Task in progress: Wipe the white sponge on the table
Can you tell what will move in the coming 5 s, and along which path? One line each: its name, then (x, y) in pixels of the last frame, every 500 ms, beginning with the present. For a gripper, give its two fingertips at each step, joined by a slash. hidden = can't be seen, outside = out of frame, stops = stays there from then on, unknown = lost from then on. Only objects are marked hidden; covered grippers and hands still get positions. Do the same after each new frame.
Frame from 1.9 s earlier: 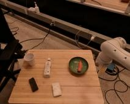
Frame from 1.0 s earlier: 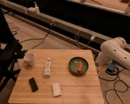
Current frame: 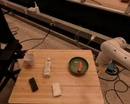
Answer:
robot's right gripper: (100, 74)/(97, 62) (98, 73)/(93, 61) (87, 76)/(78, 66) (78, 82)/(67, 74) (73, 83)/(62, 76) (65, 85)/(54, 80) (61, 86)/(49, 81) (61, 88)/(50, 83) (63, 91)/(52, 86) (62, 91)/(51, 86) (57, 90)/(53, 88)

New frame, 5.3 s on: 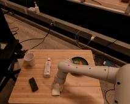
white sponge: (56, 89) (59, 87) (62, 84) (62, 81) (55, 82) (54, 89) (62, 94) (64, 87) (62, 82) (55, 84) (53, 87)
robot's right gripper: (57, 89)/(56, 88) (59, 89)/(59, 89) (65, 88)/(65, 88) (65, 81)/(64, 81) (57, 82)/(56, 82) (55, 91)/(54, 90) (65, 96)/(64, 95) (70, 88)/(70, 87) (64, 82)/(63, 81) (56, 86)/(55, 85) (58, 92)/(57, 92)

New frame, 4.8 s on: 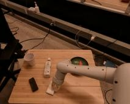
white sponge: (52, 88) (56, 85) (60, 83) (59, 82) (53, 87) (58, 92) (68, 90) (63, 81) (54, 80) (48, 86) (55, 94)
robot's right gripper: (55, 90)/(54, 90) (65, 94)/(65, 94) (69, 86)/(69, 86) (61, 82)/(60, 81) (54, 88)/(53, 88) (61, 95)/(60, 95) (70, 90)/(69, 89) (66, 81)/(65, 80) (57, 81)/(56, 80) (51, 87)/(50, 87) (58, 96)/(58, 95)

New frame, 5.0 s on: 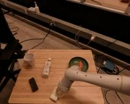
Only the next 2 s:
white sponge: (55, 94) (66, 92) (63, 84) (53, 85) (56, 92)
robot's right gripper: (58, 96)/(58, 95) (69, 93)/(68, 92) (65, 84)/(64, 84) (56, 87)/(55, 87) (59, 94)/(58, 94)

